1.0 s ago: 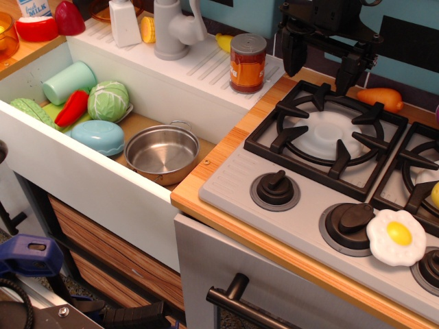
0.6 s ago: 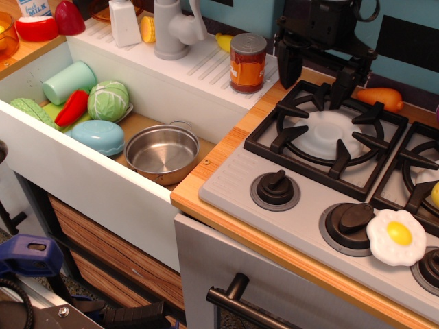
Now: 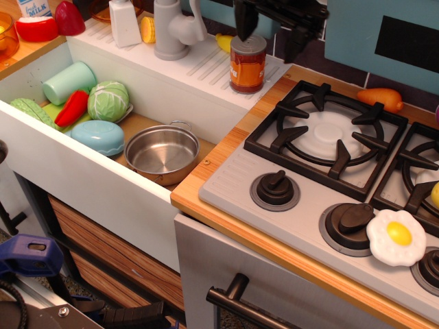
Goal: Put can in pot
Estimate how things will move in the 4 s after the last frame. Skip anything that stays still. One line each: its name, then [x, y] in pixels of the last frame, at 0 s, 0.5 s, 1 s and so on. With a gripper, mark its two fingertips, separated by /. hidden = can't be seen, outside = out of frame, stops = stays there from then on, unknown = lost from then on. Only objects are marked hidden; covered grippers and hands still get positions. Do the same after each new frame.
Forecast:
orange labeled can: [248, 63] [248, 63] [248, 63] [248, 63] [247, 63] [242, 68] [233, 80] [200, 104] [164, 125]
black robot gripper: [243, 40]/[288, 63] [228, 28]/[269, 50] [213, 36]/[252, 55] [218, 47]/[254, 66] [223, 57]/[258, 75] [220, 63]/[256, 80] [210, 74]/[248, 90] [177, 98]/[217, 114] [141, 121]/[180, 134]

